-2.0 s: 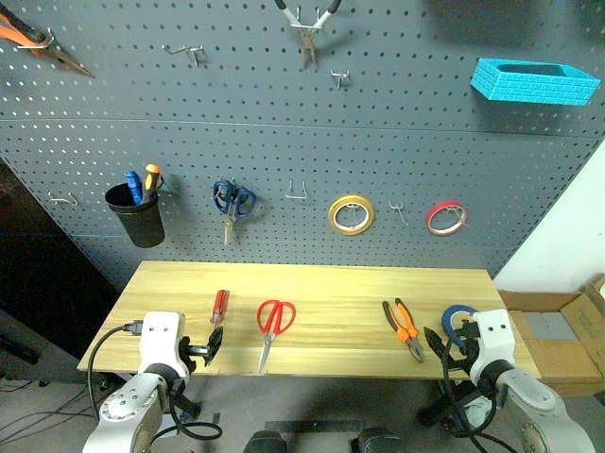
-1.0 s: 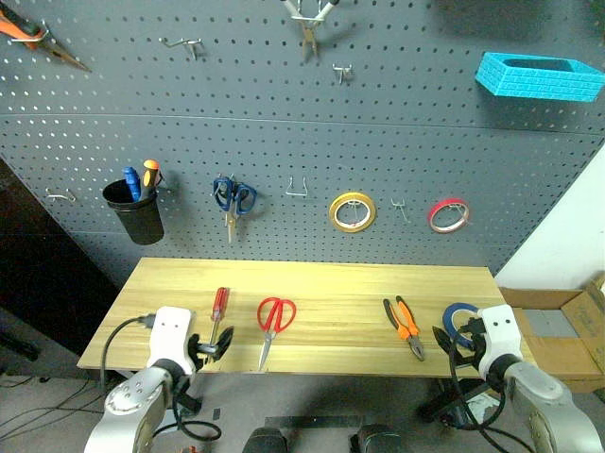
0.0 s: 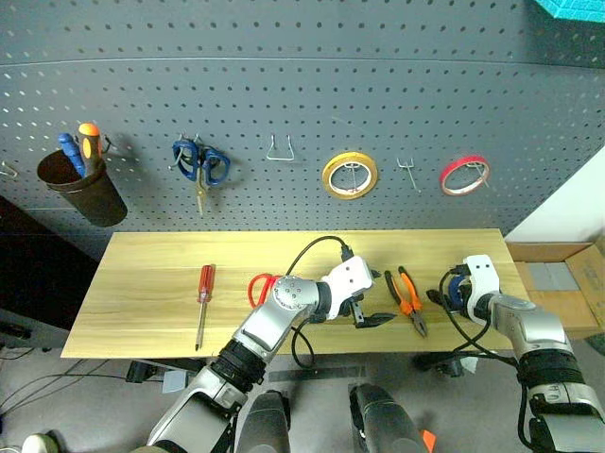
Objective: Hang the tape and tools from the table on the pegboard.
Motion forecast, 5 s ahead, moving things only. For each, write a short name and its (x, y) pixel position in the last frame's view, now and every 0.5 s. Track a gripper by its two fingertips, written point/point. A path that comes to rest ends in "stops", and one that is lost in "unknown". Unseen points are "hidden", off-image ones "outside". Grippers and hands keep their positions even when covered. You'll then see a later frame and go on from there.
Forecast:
blue tape roll: (469, 293) (467, 291) (470, 292) (482, 296) (488, 300) (484, 297) (483, 297) (476, 294) (476, 276) (453, 210) (414, 201)
orange and black pliers: (407, 299) (405, 297) (405, 297) (408, 298) (407, 296) (408, 296) (407, 295) (407, 295) (409, 304) (399, 313) (405, 319)
red scissors: (264, 306) (262, 304) (261, 305) (264, 303) (263, 303) (263, 303) (261, 303) (261, 303) (266, 309) (266, 327) (269, 326)
red-handled screwdriver: (203, 302) (201, 300) (200, 301) (203, 299) (201, 300) (202, 300) (200, 300) (200, 300) (205, 305) (205, 319) (212, 317)
left gripper: (380, 275)/(397, 315) (373, 285)/(387, 326) (374, 280)/(388, 321) (372, 277)/(387, 318) (374, 276)/(389, 317) (374, 276)/(388, 317) (373, 276)/(387, 317) (374, 276)/(388, 317) (329, 260)/(355, 295) (320, 225)/(354, 250) (320, 218)/(354, 243)
right gripper: (427, 292)/(463, 277) (435, 289)/(472, 276) (444, 287)/(483, 276) (448, 285)/(490, 278) (449, 287)/(493, 281) (451, 290)/(495, 286) (457, 291)/(493, 288) (460, 293)/(475, 290) (448, 291)/(462, 283) (419, 231)/(434, 224) (385, 221)/(398, 212)

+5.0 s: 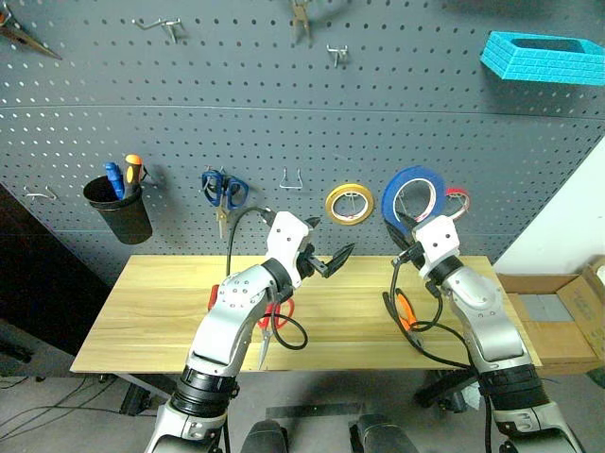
blue tape roll: (414, 201) (404, 195) (396, 206) (387, 187) (400, 175) (409, 173) (417, 177) (424, 181) (429, 188) (433, 192) (435, 193)
orange and black pliers: (405, 319) (403, 320) (405, 320) (399, 301) (406, 296) (396, 270) (362, 209) (328, 148) (330, 96) (332, 73) (334, 90)
red scissors: (269, 326) (268, 327) (269, 326) (262, 313) (265, 305) (267, 301) (271, 299) (276, 298) (280, 299) stops
red-handled screwdriver: (212, 317) (210, 318) (212, 317) (201, 311) (202, 302) (204, 297) (210, 294) (216, 292) hidden hidden hidden
left gripper: (320, 218)/(354, 243) (321, 216)/(355, 242) (323, 224)/(357, 248) (318, 291)/(348, 316) (318, 295)/(350, 322) (307, 286)/(343, 311) (282, 258)/(322, 281) (256, 229)/(302, 250) (264, 196)/(308, 214) (270, 179)/(313, 196) (269, 181)/(312, 198)
right gripper: (385, 221)/(398, 212) (380, 214)/(392, 207) (384, 244)/(422, 234) (377, 277)/(416, 273) (385, 275)/(422, 270) (378, 257)/(408, 252) (343, 202)/(377, 201) (309, 148)/(346, 149) (309, 93)/(349, 93) (309, 68)/(351, 66) (313, 85)/(354, 82)

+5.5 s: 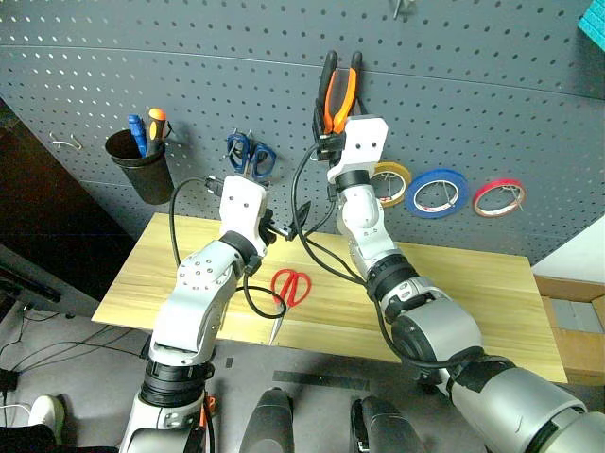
blue tape roll: (437, 193) (441, 194) (441, 193) (442, 193) (444, 193) (421, 181) (412, 175) (412, 174) (410, 173) (414, 177) (418, 195)
orange and black pliers: (337, 108) (340, 105) (337, 109) (335, 121) (331, 137) (302, 133) (289, 126) (288, 126) (285, 126) (291, 129) (309, 147)
red scissors: (285, 299) (287, 299) (287, 298) (288, 298) (288, 298) (276, 299) (268, 298) (266, 292) (261, 283) (246, 275) (201, 212)
red-handled screwdriver: (229, 291) (231, 290) (232, 289) hidden hidden (216, 291) (206, 292) (206, 292) (204, 293) (207, 293) (220, 297)
left gripper: (268, 183)/(311, 201) (258, 187)/(302, 205) (258, 187)/(302, 205) (257, 197)/(302, 212) (256, 209)/(302, 222) (248, 286)/(294, 291) (238, 318)/(285, 324) (242, 308)/(275, 311) (246, 295)/(263, 297) (235, 291)/(243, 292) (191, 233)/(202, 235)
right gripper: (317, 101)/(357, 98) (320, 98)/(361, 95) (319, 101)/(358, 98) (314, 132)/(354, 123) (307, 172)/(350, 155) (324, 305)/(346, 265) (328, 344)/(344, 295) (327, 329)/(345, 283) (325, 314)/(345, 269) (328, 278)/(354, 243) (324, 226)/(361, 193)

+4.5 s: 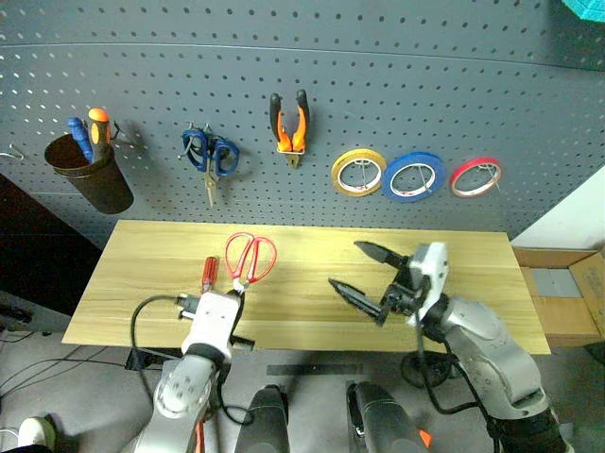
blue tape roll: (414, 177) (418, 195) (416, 200) (415, 203) (409, 194) (423, 174) (426, 166) (423, 168) (427, 181) (435, 198) (436, 196)
orange and black pliers: (291, 129) (309, 147) (310, 154) (310, 158) (301, 150) (297, 122) (293, 110) (292, 113) (308, 127) (328, 144) (328, 141)
red scissors: (246, 275) (201, 212) (235, 195) (229, 191) (228, 184) (214, 164) (198, 156) (202, 157) (224, 163) (249, 171) (245, 168)
red-handled screwdriver: (207, 293) (220, 297) (221, 302) (222, 304) (216, 299) (209, 287) (208, 283) (205, 278) (167, 225) (69, 69) (82, 25)
left gripper: (235, 291)/(243, 292) (191, 233)/(202, 235) (225, 216)/(235, 219) (199, 223)/(242, 227) (176, 299)/(224, 301) (178, 285)/(226, 288) (187, 276)/(226, 280) (200, 270)/(213, 272) (161, 220)/(177, 222) (58, 62)/(82, 64) (68, 17)/(92, 20)
right gripper: (328, 278)/(354, 243) (324, 226)/(361, 193) (319, 221)/(356, 189) (322, 226)/(360, 194) (302, 294)/(328, 257) (282, 286)/(308, 249) (283, 284)/(310, 247) (288, 275)/(314, 239) (289, 249)/(317, 214) (250, 201)/(284, 167) (237, 161)/(279, 132)

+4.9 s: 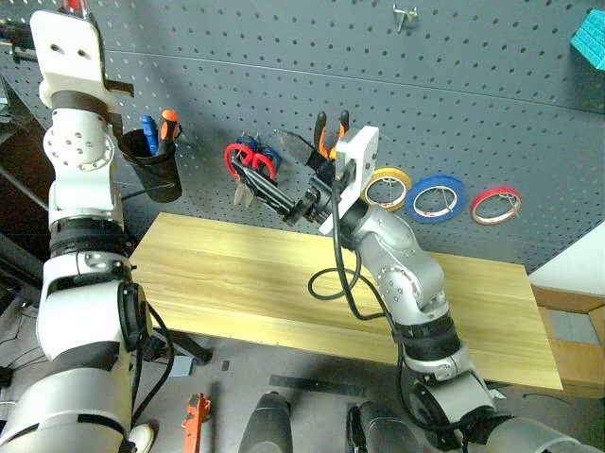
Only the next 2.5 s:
blue tape roll: (436, 199) (435, 182) (434, 173) (432, 173) (434, 175) (431, 180)
orange and black pliers: (330, 145) (318, 126) (312, 117) (309, 116) (312, 119) (314, 126)
red scissors: (249, 171) (232, 159) (226, 154) stops
red-handled screwdriver: (78, 19) (95, 49) (98, 90) (98, 122) (102, 134) (115, 135)
left gripper: (64, 9)/(89, 12) (83, 47)/(106, 50) (86, 91)/(111, 94) (79, 120)/(123, 125) (86, 142)/(159, 146) (134, 195)/(207, 193)
right gripper: (232, 160)/(274, 130) (257, 168)/(298, 141) (272, 173)/(308, 144) (276, 178)/(314, 149) (289, 194)/(327, 165) (320, 241)/(354, 208)

